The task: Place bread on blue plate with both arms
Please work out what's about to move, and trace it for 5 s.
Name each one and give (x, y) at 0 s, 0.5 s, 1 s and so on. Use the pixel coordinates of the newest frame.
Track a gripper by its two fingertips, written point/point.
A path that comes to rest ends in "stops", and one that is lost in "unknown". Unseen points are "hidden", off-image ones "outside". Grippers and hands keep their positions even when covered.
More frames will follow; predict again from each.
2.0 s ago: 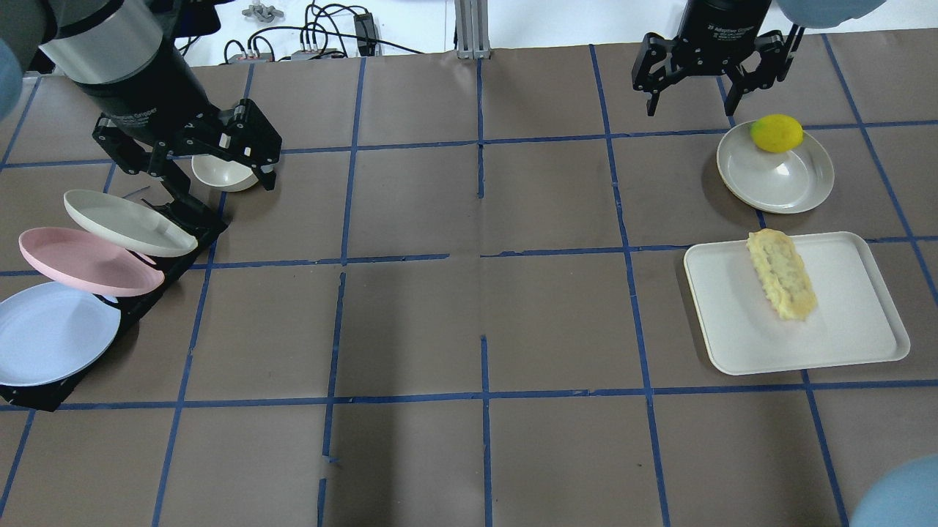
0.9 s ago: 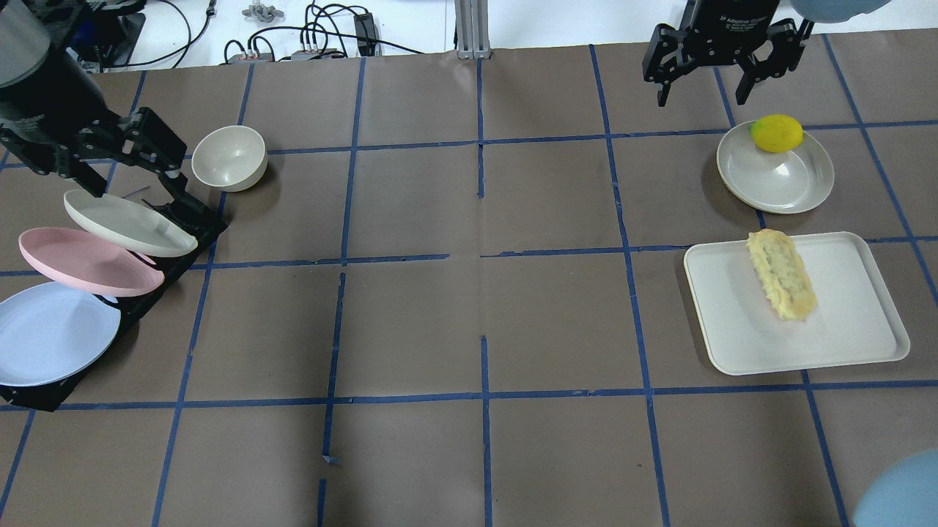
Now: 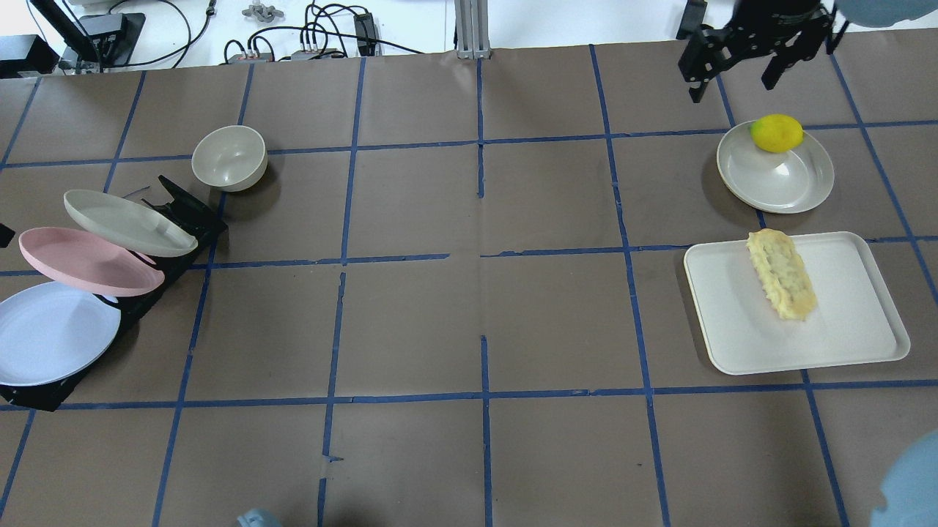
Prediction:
blue plate: (48, 334) (48, 334) (48, 334) (48, 334) (48, 334) (48, 334) (44, 334) (26, 334) (13, 332) (45, 319) (141, 285)
long yellow bread: (783, 274) (783, 274) (783, 274) (783, 274) (783, 274) (783, 274) (783, 274) (779, 274) (777, 272) (785, 257) (802, 224)
robot's left gripper: outside outside outside outside outside outside/(7, 327) outside outside outside outside (37, 284)/(38, 283)
robot's right gripper: (703, 98)/(770, 85) (767, 139)/(830, 124) (767, 201)/(827, 189) (770, 230)/(828, 222) (751, 257)/(806, 247) (755, 267)/(809, 256) (759, 275)/(812, 264) (750, 273)/(801, 262) (760, 266)/(786, 259) (778, 252)/(782, 251) (799, 211)/(803, 210)

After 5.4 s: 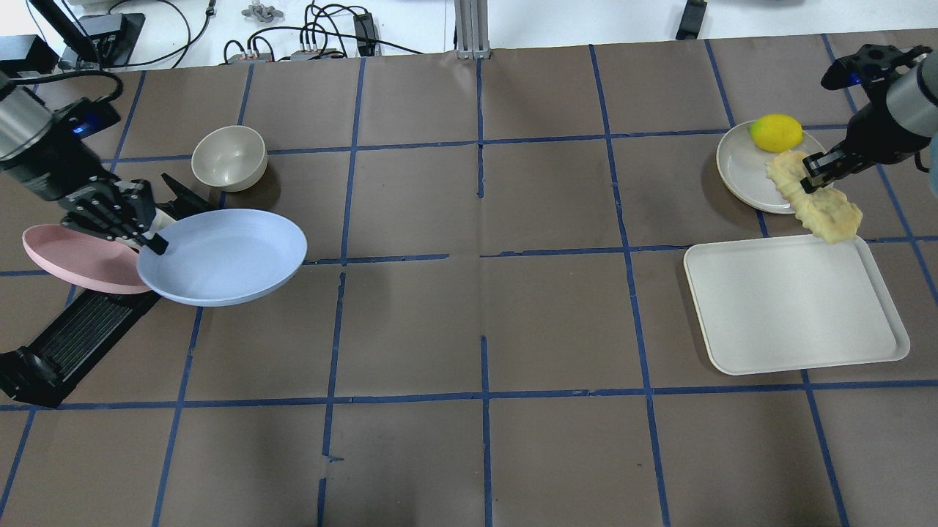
blue plate: (221, 256) (342, 248) (455, 242) (487, 249) (491, 256) stops
long yellow bread: (815, 198) (776, 184) (736, 174) (690, 187) (656, 198) (603, 213) (550, 227) (510, 239) (487, 240) stops
robot's left gripper: (159, 252)/(162, 252) (291, 234)/(293, 233) (398, 234)/(400, 234) (433, 239)/(436, 239) (399, 219)/(429, 212) (311, 200)/(369, 191) (248, 194)/(313, 195) (226, 168)/(295, 171) (216, 158)/(288, 159) stops
robot's right gripper: (806, 187)/(811, 185) (782, 156)/(787, 156) (729, 157)/(734, 157) (690, 169)/(696, 169) (661, 177)/(666, 178) (633, 190)/(638, 191) (560, 213)/(564, 213) (502, 216)/(506, 216) (485, 217)/(489, 218) (474, 214)/(505, 218) (480, 188)/(533, 194)

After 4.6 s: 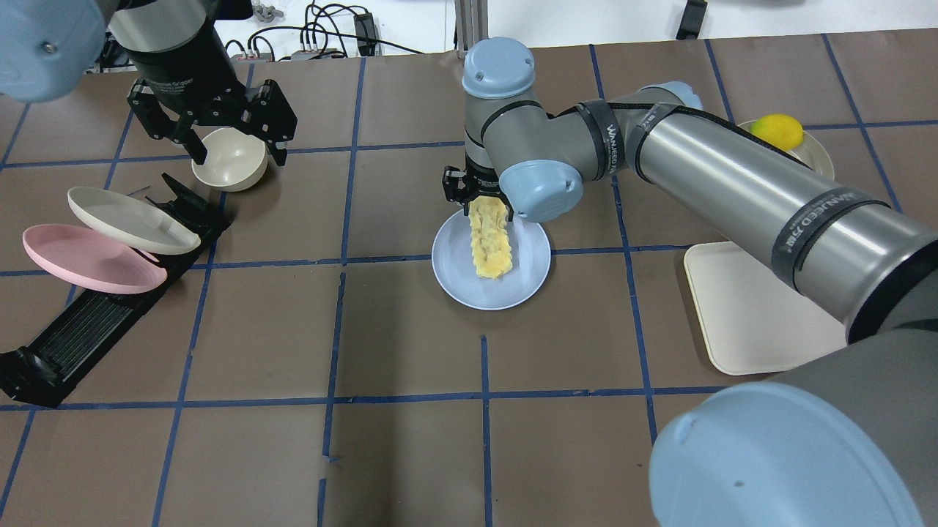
robot's left gripper: (206, 160)/(280, 161) (211, 163)/(285, 162) (206, 157)/(281, 156) (203, 155)/(279, 155) (202, 154)/(278, 153) (203, 155)/(280, 154) (199, 153)/(277, 152) (199, 153)/(277, 152) (199, 152)/(276, 151) (199, 147)/(276, 146) (198, 142)/(276, 141)
robot's right gripper: (470, 210)/(510, 216) (490, 179)/(544, 183) (571, 127)/(630, 126) (631, 125)/(694, 119) (685, 142)/(752, 137) (695, 129)/(766, 124) stops

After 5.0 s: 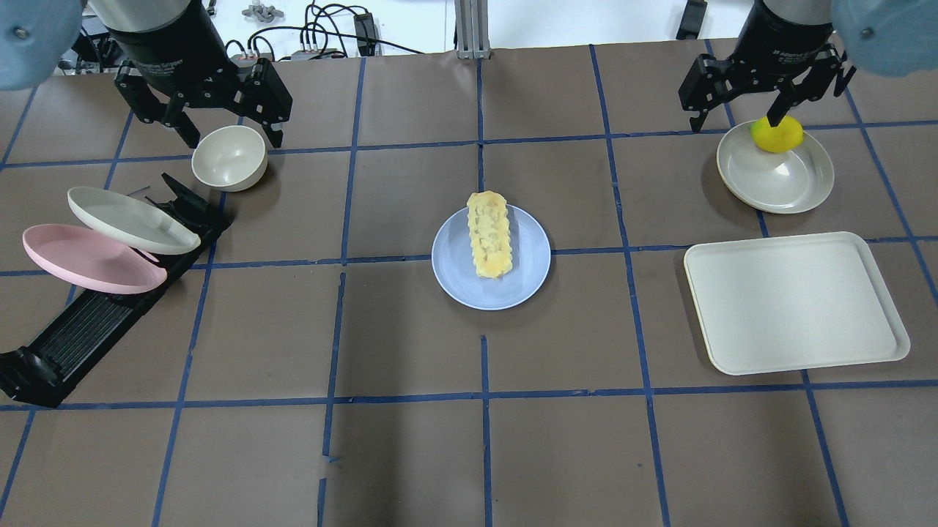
robot's left gripper: (198, 142)/(276, 141) (198, 140)/(275, 139) (196, 139)/(275, 138) (195, 143)/(273, 142) (216, 155)/(290, 153) stops

